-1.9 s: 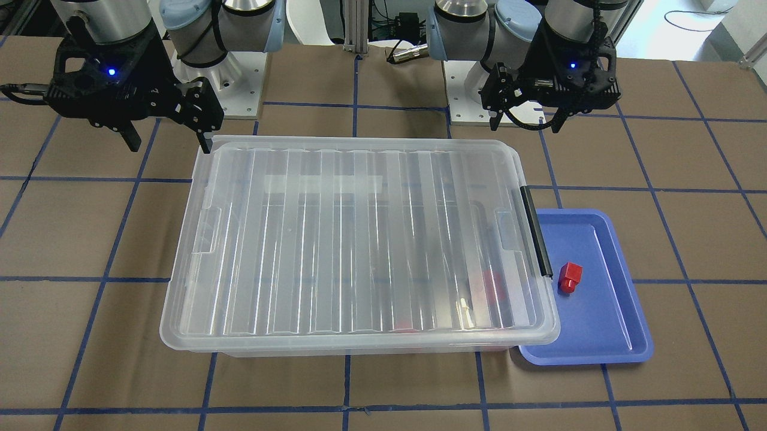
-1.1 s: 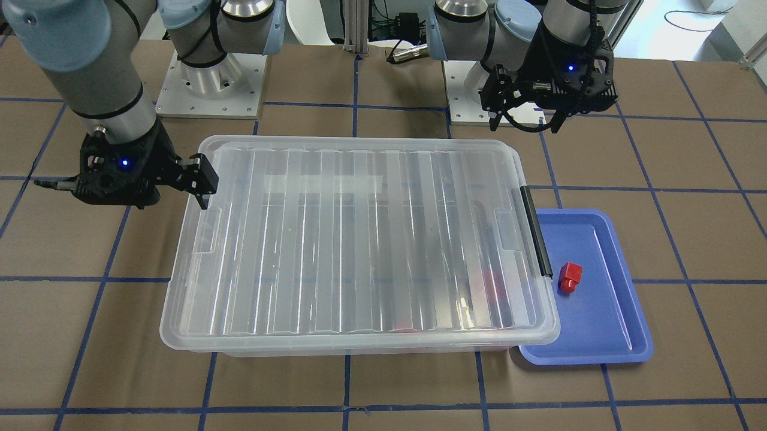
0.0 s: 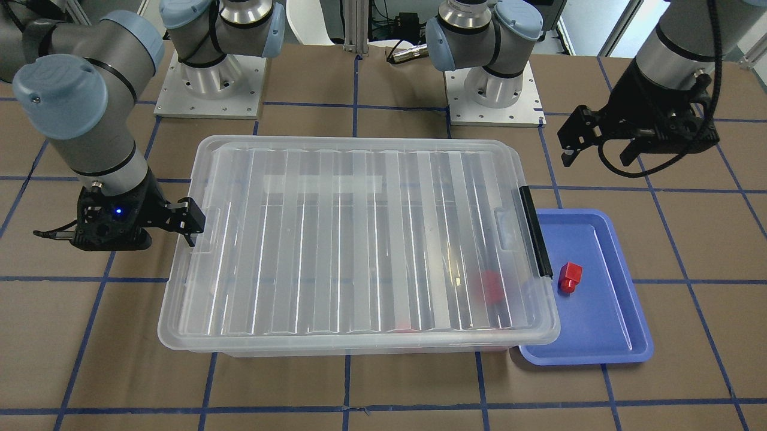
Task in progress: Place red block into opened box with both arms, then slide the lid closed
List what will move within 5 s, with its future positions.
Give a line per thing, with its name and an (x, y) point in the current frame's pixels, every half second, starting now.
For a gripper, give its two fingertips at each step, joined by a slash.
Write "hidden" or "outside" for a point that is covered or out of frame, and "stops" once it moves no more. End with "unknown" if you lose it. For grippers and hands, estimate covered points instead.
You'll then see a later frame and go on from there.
clear plastic lid: (358, 242) (334, 242) (309, 242) (287, 241) (267, 239) (247, 237) (232, 236) (226, 235) (222, 235) stops
red block: (570, 278) (570, 278) (570, 278) (570, 278) (570, 278) (570, 278) (570, 280) (588, 284) (611, 277) (606, 256) (558, 238)
robot's left gripper: (617, 161)/(564, 162) (654, 176)/(605, 177) (651, 234)/(602, 226) (632, 268)/(587, 256) (608, 277)/(567, 264) (595, 283)/(557, 270) (589, 285)/(553, 272) (581, 284)/(566, 279) (615, 284)/(598, 279) (615, 254)/(595, 251) (527, 229)/(506, 228)
robot's right gripper: (193, 241)/(139, 243) (164, 242)/(108, 243) (142, 242)/(85, 243) (122, 239)/(65, 240) (99, 235)/(41, 236) (78, 231)/(19, 232) (66, 230)/(7, 230) (63, 229)/(3, 230) (59, 229)/outside (48, 225)/outside (25, 200)/outside

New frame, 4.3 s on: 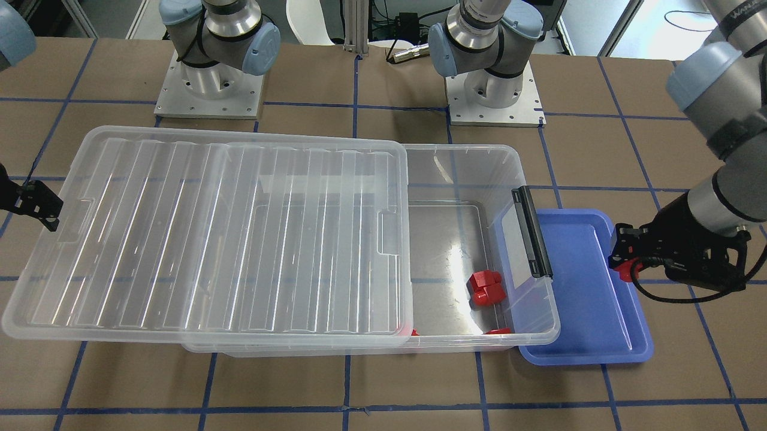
red block: (627, 267) (575, 239) (535, 242) (497, 249) (463, 256) (457, 262) (451, 267) stops
robot's left gripper: (629, 269)/(610, 264) (565, 235)/(545, 234) (493, 232)/(474, 232) (474, 247)/(457, 247) (467, 257)/(451, 257) (461, 266)/(445, 265) (453, 271)/(438, 270) (457, 270)/(433, 269) (474, 266)/(431, 263) (495, 240)/(446, 238) (533, 207)/(478, 206)
robot's right gripper: (54, 227)/outside (38, 218)/outside (15, 159)/outside (58, 142)/outside (178, 154)/(114, 151) (198, 159)/(135, 156) (197, 160)/(134, 157) (197, 160)/(133, 157) (189, 160)/(125, 156) (188, 160)/(123, 156) (171, 162)/(104, 159)

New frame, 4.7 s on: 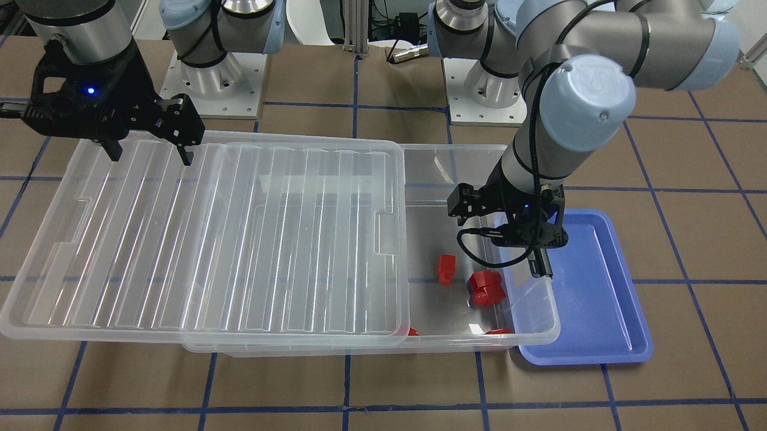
clear plastic lid: (217, 235) (217, 235) (217, 235) (217, 235) (217, 235) (218, 235) (229, 236) (262, 240) (297, 242) (333, 243) (360, 243)
robot's left gripper: (512, 225)/(460, 223) (550, 192)/(494, 191) (570, 149)/(514, 148) (559, 134)/(504, 133) (557, 131)/(503, 131) (557, 132)/(503, 131) (561, 138)/(507, 137) stops
robot's right gripper: (187, 161)/(122, 156) (129, 164)/(60, 162) (8, 156)/outside outside (37, 203)/outside (48, 206)/outside (61, 208)/(9, 210) (89, 214)/(37, 217) (127, 221)/(75, 221) (162, 226)/(111, 225) (179, 228)/(127, 228)

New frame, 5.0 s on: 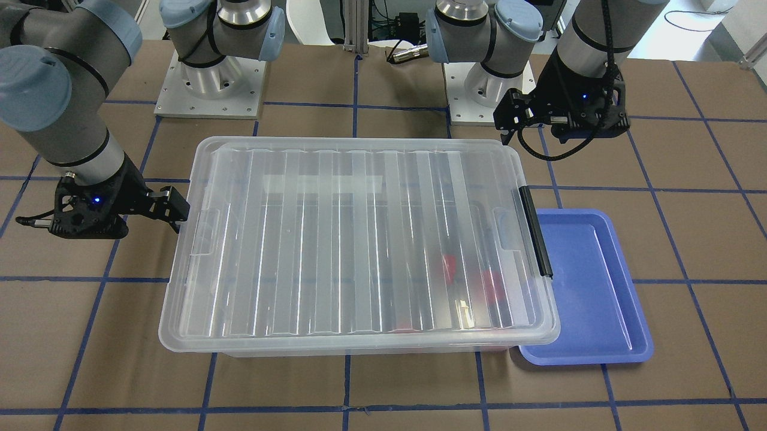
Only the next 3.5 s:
robot's right gripper: (179, 228)/(127, 228) (164, 224)/(107, 224) (149, 154)/(86, 152) (180, 118)/(117, 115) (209, 129)/(145, 128) stops

